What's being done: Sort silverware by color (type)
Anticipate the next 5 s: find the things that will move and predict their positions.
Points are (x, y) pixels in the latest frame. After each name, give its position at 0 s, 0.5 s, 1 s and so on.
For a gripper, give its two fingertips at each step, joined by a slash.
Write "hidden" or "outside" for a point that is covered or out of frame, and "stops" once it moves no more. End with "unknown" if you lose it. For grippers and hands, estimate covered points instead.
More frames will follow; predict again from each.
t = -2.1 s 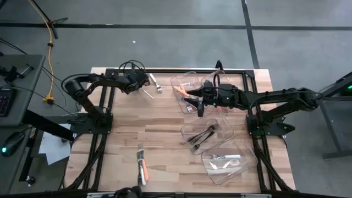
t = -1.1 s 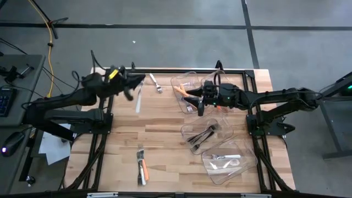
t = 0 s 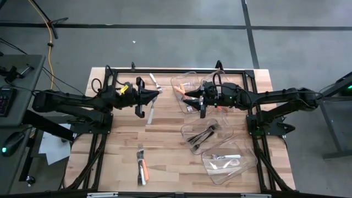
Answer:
white-handled fork: (152, 108) (155, 108) (158, 108) (164, 107) (167, 107) (169, 108) (175, 106) (181, 103) (191, 101) (194, 101) (193, 106)
robot's left gripper: (159, 92)/(159, 92) (160, 94)/(160, 94) (162, 96)/(162, 96) (176, 96)/(176, 96) (182, 96)/(182, 96) (182, 95)/(182, 96) (178, 91)/(179, 96) (149, 85)/(150, 92) (141, 86)/(141, 92) stops
robot's right gripper: (184, 100)/(185, 94) (184, 100)/(185, 94) (173, 103)/(174, 98) (169, 107)/(170, 103) (169, 108)/(169, 104) (169, 106)/(169, 106) (169, 106)/(169, 106) (177, 100)/(177, 100) (191, 95)/(191, 95) (191, 95)/(191, 95) (190, 102)/(190, 102)

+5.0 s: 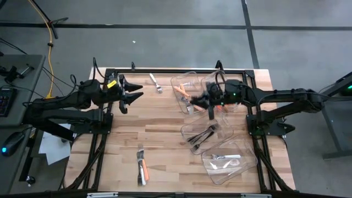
white-handled fork: (193, 106) (217, 144) (220, 150) (224, 156) (225, 160) stops
white-handled fork: (226, 157) (226, 157) (226, 159) (226, 161) stops
robot's left gripper: (143, 87)/(143, 92) (146, 88)/(146, 94) (148, 89)/(149, 95) stops
robot's right gripper: (190, 102)/(190, 102) (210, 141)/(210, 141) (225, 161)/(225, 161) (224, 162)/(224, 162) (223, 164)/(222, 163) (226, 167)/(224, 162) (216, 149)/(214, 143) (174, 108)/(175, 103) (179, 110)/(180, 106) (183, 101)/(184, 96) (183, 100)/(184, 96)

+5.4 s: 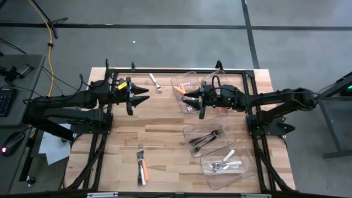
robot's left gripper: (149, 91)/(150, 96) (149, 91)/(150, 96) (149, 91)/(150, 96) (149, 91)/(150, 96) (149, 91)/(150, 96) (141, 128)/(139, 133) (136, 156)/(133, 161) (141, 171)/(143, 175) (138, 179)/(142, 182) (141, 178)/(141, 179) (140, 178)/(140, 178)
robot's right gripper: (183, 100)/(184, 95) (183, 100)/(184, 95) (183, 100)/(184, 95) (183, 101)/(184, 96) (183, 101)/(184, 96) (183, 101)/(184, 96) (184, 104)/(185, 100) (186, 107)/(187, 103) stops

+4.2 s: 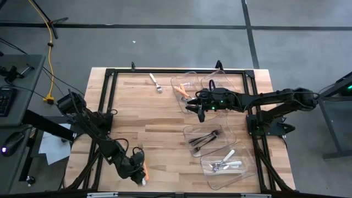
black fork: (139, 172) hidden hidden hidden hidden (132, 166) (132, 166) (132, 166) (131, 165) (130, 162) (134, 150)
robot's left gripper: (140, 181)/(141, 182) (141, 177)/(141, 177) (141, 181)/(141, 181) (140, 180)/(140, 180) (134, 179)/(134, 179) (130, 168)/(130, 168) (127, 163)/(132, 165) (128, 163)/(134, 165) (129, 161)/(129, 161) (129, 161)/(129, 161) (132, 152)/(132, 152)

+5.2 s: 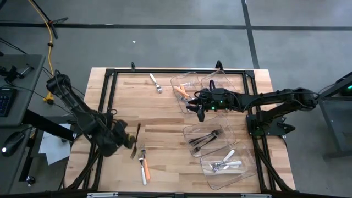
black fork: (136, 141) (150, 120) (162, 102) (161, 101) (164, 103) (179, 103) (186, 102) (187, 102) (186, 102) (189, 103) (196, 101)
robot's left gripper: (136, 141)/(136, 141) (149, 120)/(149, 120) (162, 102)/(162, 102) (161, 103)/(161, 103) (163, 103)/(163, 103) (181, 104)/(181, 104) (187, 104)/(187, 104) (187, 103)/(187, 103) (186, 102)/(186, 104) (167, 99)/(167, 103) (150, 98)/(150, 101)
robot's right gripper: (187, 107)/(188, 103) (186, 107)/(188, 103) (184, 102)/(185, 99) (183, 99)/(184, 96) (183, 100)/(184, 96) (183, 101)/(184, 97) (183, 103)/(184, 99) (184, 101)/(184, 100) (184, 101)/(184, 101) (186, 101)/(186, 101) (193, 98)/(193, 98)

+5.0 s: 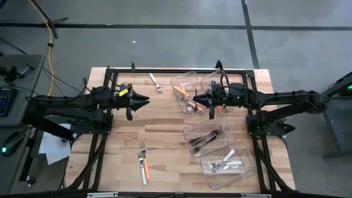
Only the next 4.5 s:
black fork: (196, 101) (196, 101) (203, 124) (206, 140) (208, 141) stops
robot's right gripper: (193, 98)/(193, 98) (193, 99)/(193, 99) (201, 126)/(201, 126) (206, 139)/(206, 139) (205, 142)/(205, 142) (205, 143)/(205, 141) (210, 145)/(208, 140) (217, 140)/(215, 135) (216, 141)/(214, 135) (180, 128)/(180, 123)

